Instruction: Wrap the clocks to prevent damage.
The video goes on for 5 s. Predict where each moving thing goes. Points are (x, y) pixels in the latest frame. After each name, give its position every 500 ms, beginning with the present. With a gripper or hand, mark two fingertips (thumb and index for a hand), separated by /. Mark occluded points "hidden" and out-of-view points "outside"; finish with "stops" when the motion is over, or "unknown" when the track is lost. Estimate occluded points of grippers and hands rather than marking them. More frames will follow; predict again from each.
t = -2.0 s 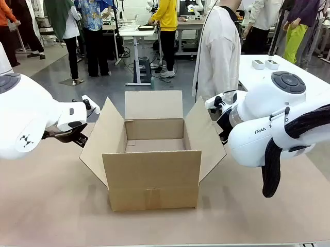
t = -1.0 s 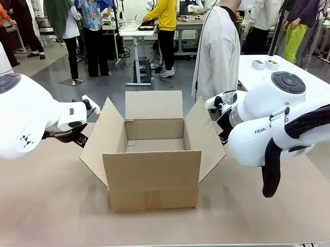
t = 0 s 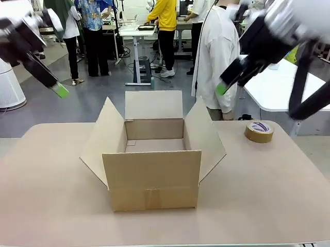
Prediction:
small white clock: hidden hidden hidden (258, 65) (259, 65) hidden hidden (281, 80) stops
small white clock: (272, 65) (272, 65) (272, 65) (272, 65) (272, 65) (290, 72) (292, 80) hidden (292, 80) stops
bubble wrap sheet: (290, 83) (290, 83) (290, 83) (290, 83) (290, 83) (290, 83) (290, 83) (290, 83) (290, 83) (290, 78) (285, 75)
hand on the left: (232, 120)/(229, 125) (234, 113)/(230, 117) outside (275, 63)/(280, 62) (270, 66)/(277, 67) (295, 72)/(301, 74) (296, 80)/(301, 82) (318, 87)/(321, 91) (327, 91)/(329, 96) (325, 76)/(328, 79) (309, 79)/(313, 82)
hand on the right: outside outside outside outside (253, 66)/(260, 62) (253, 66)/(257, 66) outside outside outside (293, 58)/(298, 60) (275, 58)/(280, 60)
robot's left gripper: (59, 92)/(53, 81) (40, 78)/(38, 65) (38, 81)/(44, 70) outside/(11, 51) outside outside outside outside outside outside (22, 61)/(22, 61)
robot's right gripper: (242, 82)/(222, 89) (256, 71)/(237, 80) (253, 73)/(241, 80) (289, 59)/(312, 55) (301, 74)/(318, 71) (297, 69)/(303, 71) (296, 75)/(299, 76) (298, 77)/(298, 77) (300, 78)/(300, 78) (299, 78)/(299, 78) (265, 71)/(265, 71)

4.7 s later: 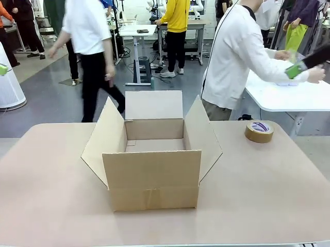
bubble wrap sheet: (289, 73) (282, 77) (276, 79) (278, 79) (281, 78) (281, 77) (281, 76) (284, 79) hidden hidden hidden
hand on the left: (321, 71)/(325, 73) (301, 84)/(305, 87) (278, 86)/(281, 91) (292, 83)/(296, 86) (301, 75)/(306, 77) (292, 71)/(298, 74) (286, 72)/(293, 75) (284, 79)/(286, 91) outside outside outside
hand on the right: (287, 53)/(291, 55) (268, 61)/(272, 63) (252, 65)/(256, 68) (264, 65)/(268, 67) (270, 61)/(274, 64) (271, 62)/(277, 63) (279, 66)/(288, 63) (283, 76)/(290, 73) outside outside outside
robot's left gripper: (6, 70)/(6, 70) (32, 65)/(32, 65) (78, 71)/(78, 71) (75, 91)/(75, 91) (79, 94)/(79, 94) (85, 95)/(85, 95) (103, 107)/(103, 107) (106, 119)/(106, 119) (96, 128)/(96, 128) (96, 143)/(96, 143) (99, 146)/(99, 146)
robot's right gripper: (285, 76)/(285, 76) (256, 77)/(256, 77) (215, 74)/(215, 74) (207, 89)/(207, 89) (208, 92)/(208, 92) (199, 101)/(199, 101) (201, 111)/(201, 111) (199, 121)/(199, 121) (213, 131)/(213, 131) (214, 146)/(214, 146) (216, 149)/(216, 149)

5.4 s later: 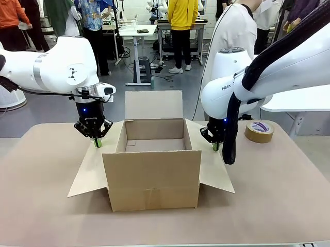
small white clock: hidden hidden hidden hidden hidden hidden hidden hidden (171, 70) (159, 70) (155, 121)
small white clock: hidden hidden hidden hidden hidden hidden hidden hidden (173, 57) (160, 54) (155, 125)
bubble wrap sheet: hidden hidden hidden hidden hidden hidden hidden (206, 84) (179, 68) (159, 63) (155, 122)
hand on the left: outside outside outside outside outside outside (210, 83)/(215, 86) (204, 77)/(210, 77) (167, 62)/(173, 61) (141, 61)/(150, 59) (147, 112)/(134, 124)
hand on the right: outside outside outside outside outside outside outside outside (193, 63)/(189, 63) (178, 63)/(169, 61) (167, 112)/(179, 122)

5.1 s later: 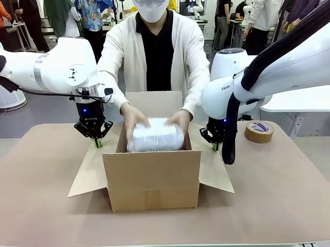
small white clock: (155, 133) (155, 147) stops
small white clock: (155, 143) hidden hidden hidden hidden hidden hidden hidden hidden hidden (155, 161)
bubble wrap sheet: (155, 137) (155, 153) stops
hand on the left: (149, 125)/(131, 140) (146, 143)/(131, 153) outside outside outside outside (124, 109)/(121, 113) (131, 101)/(126, 106) (131, 150)/(119, 155) (135, 143)/(128, 155) (133, 139)/(128, 155)
hand on the right: (166, 124)/(182, 138) (164, 140)/(179, 151) outside outside outside outside outside outside (184, 115)/(186, 120) outside (157, 121)/(166, 126)
robot's left gripper: (99, 146)/(99, 146) (99, 146)/(99, 146) (99, 146)/(99, 146) (99, 146)/(99, 146) (99, 146)/(99, 146) (74, 115)/(74, 115) (48, 102)/(48, 102) (48, 102)/(48, 102) (42, 101)/(42, 101) (44, 105)/(44, 105) (17, 101)/(17, 101)
robot's right gripper: (216, 149)/(216, 149) (216, 149)/(216, 149) (216, 149)/(216, 149) (216, 149)/(216, 149) (216, 149)/(216, 149) (228, 116)/(228, 116) (230, 115)/(230, 115) (235, 113)/(235, 113) (235, 115)/(235, 115) (237, 115)/(237, 115) (273, 114)/(273, 115)

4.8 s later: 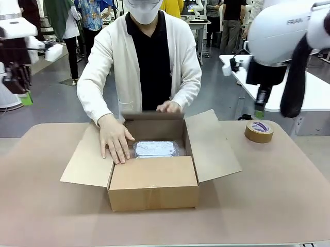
hand on the left: (135, 140)/(128, 158) (130, 137)/(127, 150) outside outside outside outside outside outside outside outside outside
hand on the right: (157, 110)/(161, 111) (156, 136)/(173, 149) (157, 142)/(176, 157) (159, 143)/(176, 157) (160, 144)/(176, 157) (161, 145)/(176, 156) (161, 146)/(176, 157) stops
robot's left gripper: (29, 104)/(29, 104) (11, 102)/(11, 102) (12, 102)/(12, 102) (12, 102)/(12, 102) (12, 102)/(12, 102) (12, 102)/(12, 102) (28, 122)/(28, 122) (36, 139)/(36, 139) (35, 141)/(35, 141) (49, 154)/(49, 154) (70, 152)/(70, 152)
robot's right gripper: (258, 116)/(258, 116) (281, 112)/(281, 112) stops

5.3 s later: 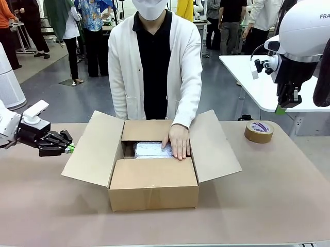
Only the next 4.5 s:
cardboard box: (153, 160) (155, 160) (158, 160) (161, 160) (163, 162) stops
hand on the right: (162, 148)/(175, 157) (162, 149)/(175, 158) (163, 151)/(175, 158) (163, 151)/(175, 158) (163, 151)/(175, 159) (163, 99)/(162, 103) outside outside outside outside
robot's left gripper: (78, 153)/(78, 153) (88, 148)/(88, 148) (101, 137)/(101, 137) (125, 141)/(125, 141) (133, 144)/(133, 144) stops

